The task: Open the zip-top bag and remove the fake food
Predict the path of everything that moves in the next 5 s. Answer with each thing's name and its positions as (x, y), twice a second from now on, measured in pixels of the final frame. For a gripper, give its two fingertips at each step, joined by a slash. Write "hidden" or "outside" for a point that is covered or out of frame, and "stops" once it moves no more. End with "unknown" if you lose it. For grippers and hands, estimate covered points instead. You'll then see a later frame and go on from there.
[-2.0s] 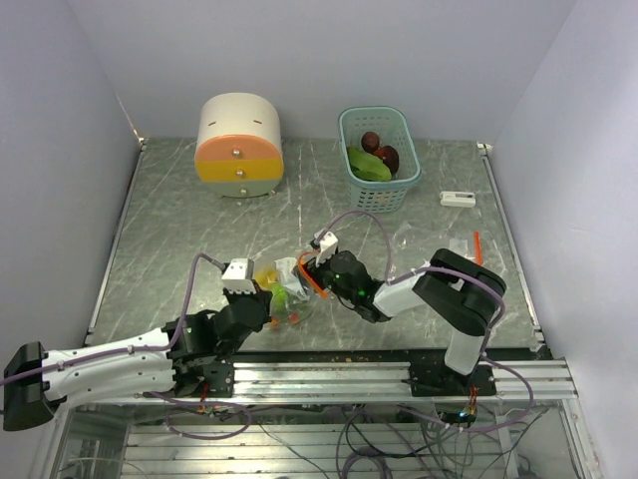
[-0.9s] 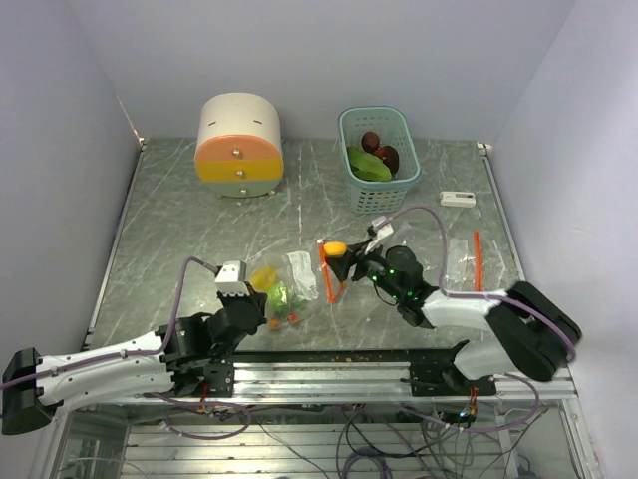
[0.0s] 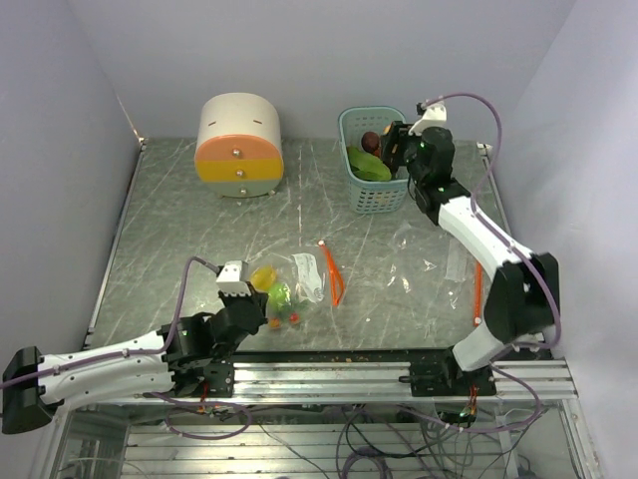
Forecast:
clear zip-top bag with orange zipper: (295, 282) (295, 282) (295, 282) (295, 282) (295, 285) (303, 289) (313, 293) (308, 293) (296, 293) stops
orange fake fruit: (388, 133) (393, 170) stops
round green fake fruit: (279, 295) (278, 295) (277, 296) (277, 295) (279, 295) (287, 299) (295, 304) (301, 300) (298, 298) (305, 298) (325, 282)
yellow fake starfruit: (262, 279) (262, 279) (262, 279) (263, 279) (264, 279) (276, 275) (284, 281) (283, 284) stops
robot's left gripper: (266, 293)/(266, 293) (264, 295)/(264, 295) (262, 297)/(262, 297) (265, 298)/(265, 298) (265, 297)/(265, 297) (278, 289)/(278, 289) (285, 288)/(285, 288) (274, 296)/(274, 296) (274, 299)/(274, 299) (270, 299)/(270, 299) (264, 299)/(264, 299)
robot's right gripper: (383, 138)/(406, 139) (375, 155)/(405, 155) (345, 247)/(362, 240) (342, 274)/(346, 273) (317, 295)/(319, 292) (311, 309)/(313, 307) (312, 310)/(316, 306) (307, 309)/(317, 299) (284, 299)/(302, 282) (288, 303)/(304, 288) (310, 290)/(327, 277)

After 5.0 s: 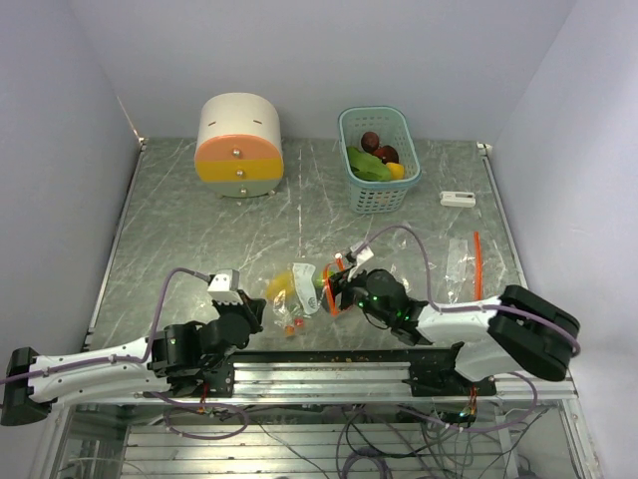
round green fake fruit: (327, 280) (355, 230) (367, 161) hidden (369, 143) (355, 138) stops
robot's right gripper: (312, 288)/(330, 276) (345, 250)/(365, 241) (354, 167)/(379, 163) (356, 144)/(380, 139) (361, 130)/(393, 125) (360, 160)/(392, 154) (348, 250)/(368, 240) (341, 286)/(353, 280) (318, 296)/(327, 290) (289, 297)/(301, 288) (271, 293)/(291, 278)

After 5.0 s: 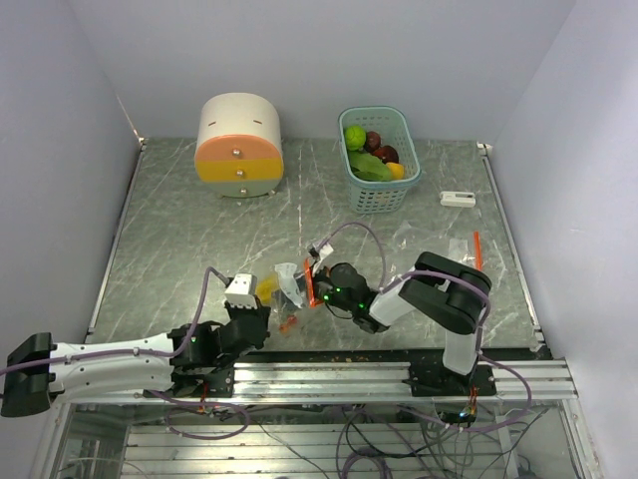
yellow fake starfruit: (268, 286) (266, 283) (275, 280) (319, 280) (351, 252) (368, 202) (395, 139) (382, 148) (371, 148) stops
robot's right gripper: (272, 293)/(291, 278) (258, 292)/(277, 277) (274, 286)/(290, 275) (315, 287)/(331, 278) (353, 269)/(369, 263) (360, 226)/(378, 222) (388, 144)/(407, 145) (383, 130)/(395, 131) (382, 135)/(401, 135) (389, 187)/(407, 185) (359, 255)/(373, 250)

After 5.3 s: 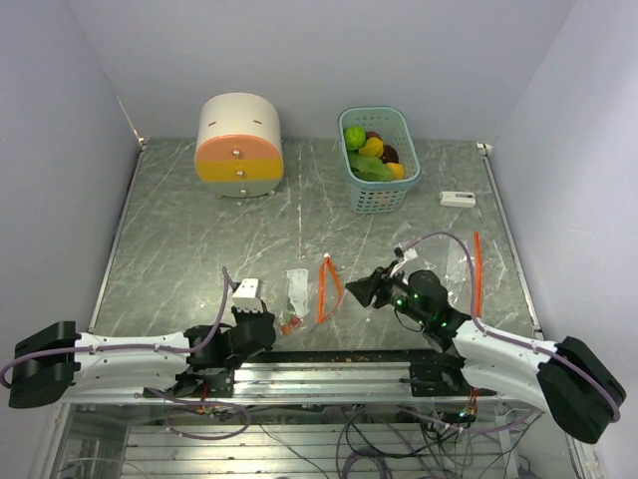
red fake cherry sprig with leaves: (290, 317) (291, 318) (290, 322) (292, 321) (305, 313) (324, 294) (350, 239) (370, 177) (383, 128) stops
robot's right gripper: (347, 284)/(357, 280) (318, 294)/(326, 290) (288, 312)/(305, 298) (287, 311)/(302, 300) (302, 300)/(303, 299) (323, 285)/(324, 284) (348, 244)/(349, 244) (380, 136)/(381, 136) (389, 113)/(391, 113) (381, 114)/(392, 114) (387, 129)/(406, 129)

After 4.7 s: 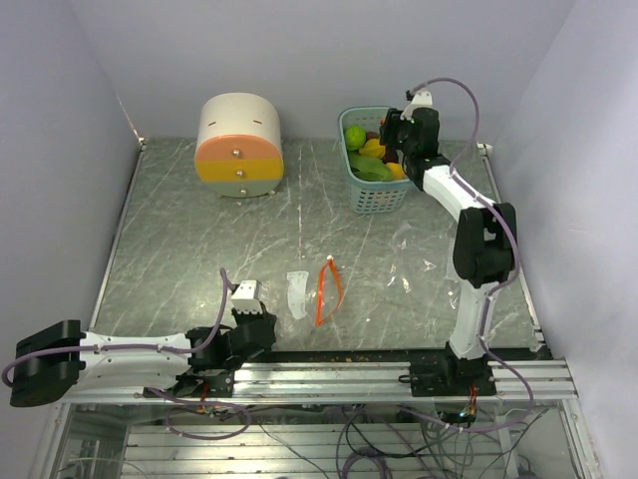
robot's right gripper: (381, 128)/(397, 128) (370, 153)/(396, 148) (344, 255)/(364, 249) (329, 290)/(340, 285) (334, 298)/(334, 297) (339, 307)/(339, 307) (340, 295)/(349, 289) (329, 308)/(336, 304) (324, 305)/(331, 299) (333, 315)/(334, 315) (336, 317)/(337, 316)

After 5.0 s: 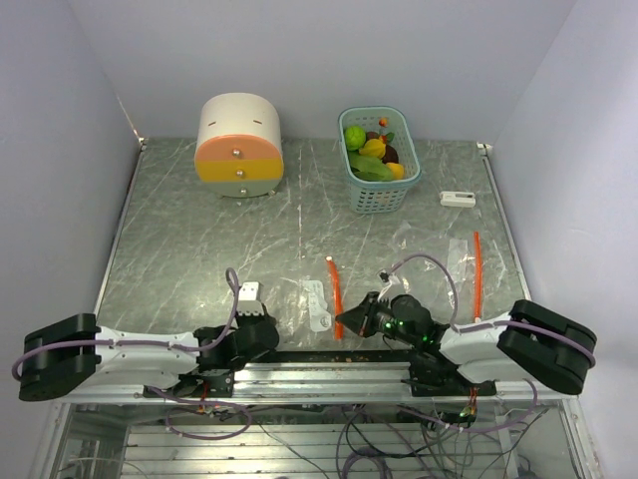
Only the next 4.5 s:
clear zip-top bag with orange zipper: (303, 305) (302, 309) (294, 308) (293, 308) (319, 274) (386, 230) (397, 247) stops
robot's left gripper: (274, 318)/(274, 318) (265, 317)/(287, 317) (257, 315)/(284, 314) (256, 315)/(284, 314) (269, 300)/(299, 302) (261, 302)/(290, 303) (260, 306)/(290, 307) (258, 305)/(286, 305) (249, 310)/(279, 309) (249, 309)/(278, 309)
robot's right gripper: (336, 316)/(337, 316) (336, 319)/(337, 319) (325, 311)/(344, 306) (313, 317)/(322, 314) (345, 266)/(346, 265) (414, 230)/(416, 231) (416, 246)/(446, 254) (403, 248)/(437, 257) (409, 245)/(443, 252) (409, 247)/(443, 253)

